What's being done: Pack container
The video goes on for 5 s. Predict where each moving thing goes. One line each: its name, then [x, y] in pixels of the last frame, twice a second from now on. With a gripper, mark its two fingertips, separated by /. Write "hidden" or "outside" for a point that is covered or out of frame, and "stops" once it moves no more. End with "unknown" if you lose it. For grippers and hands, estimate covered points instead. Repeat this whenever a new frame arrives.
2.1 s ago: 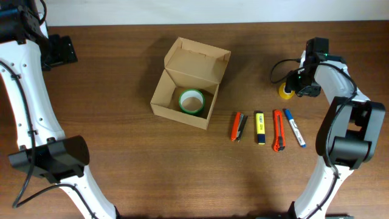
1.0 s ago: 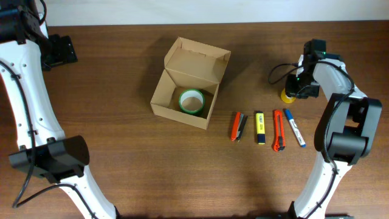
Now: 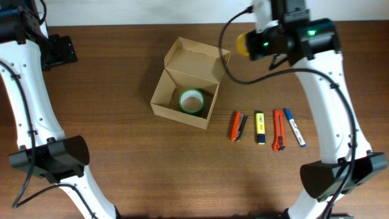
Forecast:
small yellow tape roll: [247, 44] [215, 68] [204, 78] [194, 89] [193, 94] [193, 100] [192, 102] [191, 103] stops
robot's right gripper: [252, 42]/[252, 42] [218, 63]/[218, 63] [199, 83]/[199, 83] [198, 86]/[198, 86] [196, 90]/[196, 90] [196, 94]/[196, 94] [194, 94]/[194, 94] [190, 102]/[193, 98] [188, 103]/[194, 97] [189, 97]/[195, 90] [202, 76]/[202, 76]

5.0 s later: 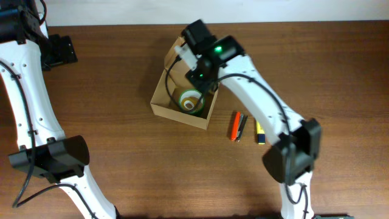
orange and black stapler: [239, 127] [239, 127] [239, 127] [239, 127] [239, 127] [239, 127] [239, 127] [239, 127] [239, 126] [239, 126] [240, 117]
robot's right gripper: [202, 76]/[202, 76] [296, 43]/[297, 43] [277, 96]/[283, 98] [247, 109]/[254, 113] [237, 123]/[247, 128] [233, 130]/[246, 135] [234, 132]/[246, 136] [232, 128]/[245, 132] [232, 126]/[245, 129] [237, 126]/[240, 127] [238, 123]/[241, 123]

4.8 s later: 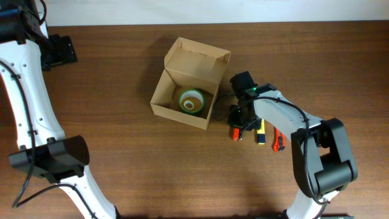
orange and black stapler: [239, 125] [241, 105] [238, 78] [225, 63] [185, 86] [178, 83] [181, 85] [182, 87] [183, 86] [183, 89] [178, 92]
robot's right gripper: [237, 126]/[240, 126] [239, 104]/[242, 104] [236, 62]/[240, 61] [222, 61]/[225, 59] [181, 90]/[183, 87] [174, 83]/[177, 81] [180, 86]/[183, 86] [180, 88]/[183, 89] [181, 86]/[184, 86] [182, 90]/[185, 91] [169, 90]/[172, 91]

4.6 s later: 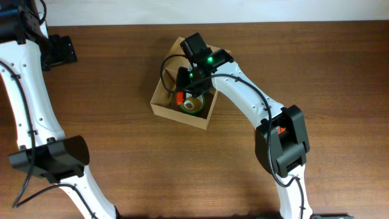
orange and black stapler: [183, 89] [176, 92] [170, 95] [171, 96] [173, 96] stops
robot's right gripper: [179, 88]/[182, 89] [166, 91]/[169, 91] [165, 96]/[168, 96] [168, 95]/[171, 96] [169, 97]/[172, 97] [167, 97]/[176, 98] [165, 97]/[177, 97] [170, 91]/[180, 91] [183, 73]/[193, 70] [252, 65]/[266, 63] [274, 87]/[290, 87]

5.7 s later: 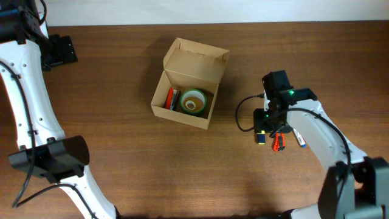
yellow highlighter: [260, 128] [260, 128] [259, 127] [258, 119] [256, 63] [235, 39] [197, 50] [182, 67] [175, 79] [174, 81] [170, 92]
robot's right gripper: [257, 127]/[273, 128] [252, 132]/[268, 132] [258, 130]/[260, 130] [256, 120]/[258, 120] [259, 57]/[261, 57] [226, 42]/[228, 42] [192, 56]/[194, 56] [184, 78]/[186, 78] [181, 84]/[183, 84] [172, 84]/[174, 84] [167, 95]/[169, 96]

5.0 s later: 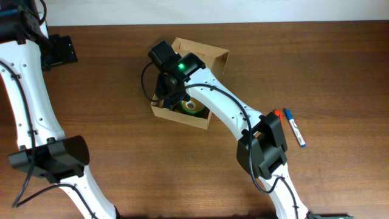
robot's right gripper: [167, 95]/[169, 96] [167, 99]/[169, 99] [166, 102]/[168, 103] [163, 102]/[171, 103] [162, 95]/[170, 96] [173, 75]/[180, 75] [251, 47]/[259, 46] [299, 76]/[309, 77] [281, 124]/[292, 125] [271, 131]/[287, 132] [274, 132]/[282, 133]

